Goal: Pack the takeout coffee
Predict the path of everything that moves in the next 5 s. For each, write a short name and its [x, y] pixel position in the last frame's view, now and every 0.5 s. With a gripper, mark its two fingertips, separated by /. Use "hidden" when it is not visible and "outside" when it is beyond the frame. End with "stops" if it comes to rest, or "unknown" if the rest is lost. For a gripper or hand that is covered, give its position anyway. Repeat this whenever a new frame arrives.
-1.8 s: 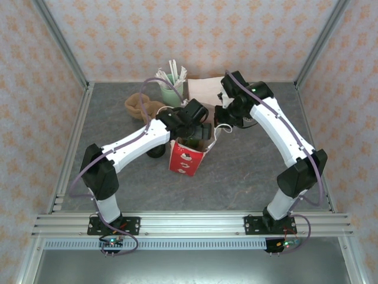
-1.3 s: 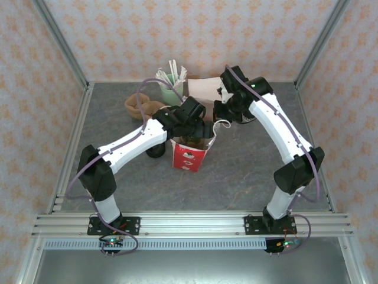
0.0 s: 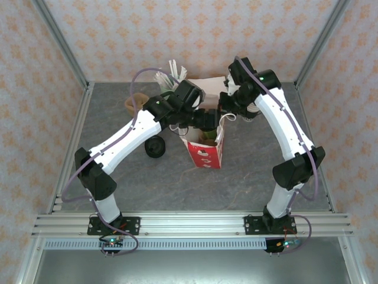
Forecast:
green coffee cup with black lid: [209, 127] [206, 132] [204, 134] stops
robot's left gripper: [196, 122]/[217, 121] [188, 115]/[209, 113] [162, 84]/[185, 78] [150, 74]/[173, 66] [142, 67]/[161, 60] [144, 69]/[157, 64] [150, 87]/[162, 82] [159, 84]/[169, 81] [159, 86]/[167, 83] [160, 86]/[169, 83] [158, 80]/[165, 77]
robot's right gripper: [220, 115]/[220, 115] [220, 119]/[220, 119] [217, 123]/[218, 123] [213, 118]/[220, 120] [223, 104]/[231, 107] [225, 95]/[232, 98] [229, 107]/[235, 110] stops

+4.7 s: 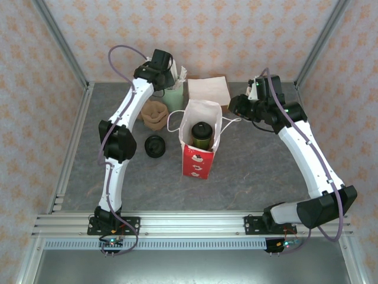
white paper-wrapped straw: hidden hidden [168, 86] [168, 86] [168, 86] [167, 85] [166, 80] [165, 80] [161, 76] [152, 69] [171, 93]
robot's left gripper: [159, 84]/[168, 81] [159, 81]/[166, 78] [160, 81]/[165, 79] [157, 85]/[162, 83] [159, 84]/[161, 83] [160, 80]/[161, 80] [157, 68]/[157, 68] [159, 75]/[160, 75] [151, 67]/[152, 67] [135, 63]/[135, 63] [156, 93]/[156, 93]
robot's right gripper: [231, 106]/[236, 108] [231, 105]/[236, 108] [231, 106]/[236, 108] [230, 107]/[236, 109] [230, 108]/[236, 110] [230, 108]/[236, 110] [230, 108]/[236, 110] [230, 108]/[236, 110] [232, 107]/[237, 109] [239, 102]/[245, 104] [246, 84]/[253, 86]

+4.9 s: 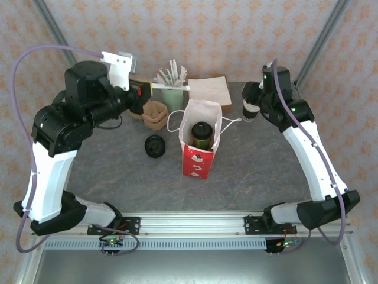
red and white paper bag: [200, 139] [200, 139] [200, 139] [200, 139] [198, 139] [196, 139] [192, 139] [183, 140] stops
green coffee cup with black lid: [202, 135] [202, 135] [202, 135] [202, 135] [199, 135] [196, 135] [192, 136] [183, 137] stops
white paper-wrapped straw: [168, 87] [184, 119] [194, 138] hidden hidden hidden hidden hidden hidden hidden hidden
white paper napkin: [209, 91] [209, 91] [209, 91] [209, 91] [208, 92] [208, 92] [207, 93] [207, 94] [207, 94] [207, 94] [204, 60]
robot's left gripper: [150, 84]/[150, 84] [170, 115]/[170, 115] [181, 120]/[190, 125] [175, 116]/[187, 120] [182, 118]/[186, 119] [181, 118]/[181, 118] [173, 117]/[174, 117] [166, 121]/[166, 121] stops
robot's right gripper: [247, 88]/[254, 91] [230, 79]/[237, 81] [222, 79]/[228, 81] [216, 80]/[222, 81] [210, 83]/[219, 85] [205, 88]/[216, 89] [203, 91]/[216, 92] [202, 91]/[216, 92] [205, 94]/[216, 96] [208, 93]/[211, 94] [210, 63]/[211, 63]

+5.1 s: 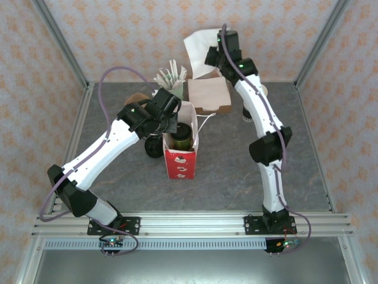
white paper napkin: [204, 52] [204, 61] [191, 79] [174, 96] [170, 113] [169, 122] [174, 128] [173, 128] [178, 130] stops
robot's left gripper: [168, 122]/[168, 122] [163, 120]/[170, 120] [140, 118]/[154, 116] [124, 124]/[139, 121] [122, 123]/[138, 121] [118, 124]/[135, 121] [117, 126]/[134, 124] stops
robot's right gripper: [213, 54]/[213, 54] [219, 61]/[219, 61] [210, 85]/[211, 85] [188, 102]/[188, 102] [183, 115]/[183, 115] [181, 125]/[181, 125] [185, 133]/[185, 133] [178, 125]/[187, 126] [178, 118]/[183, 118] [169, 125]/[173, 126] [170, 127]/[174, 128]

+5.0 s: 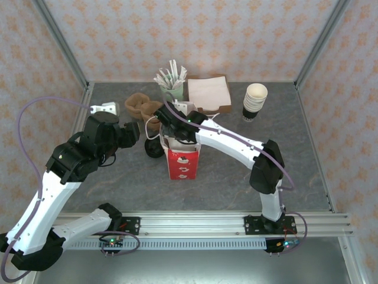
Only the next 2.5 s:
robot's left gripper: [116, 128]/[134, 126] [112, 123]/[134, 120] [95, 124]/[122, 118] [95, 143]/[117, 136] [104, 138]/[125, 133] [111, 134]/[132, 131]
robot's right gripper: [171, 127]/[174, 128] [175, 104]/[182, 104] [246, 98]/[264, 104] [262, 135]/[284, 143] [256, 130]/[277, 135] [258, 129]/[278, 135]

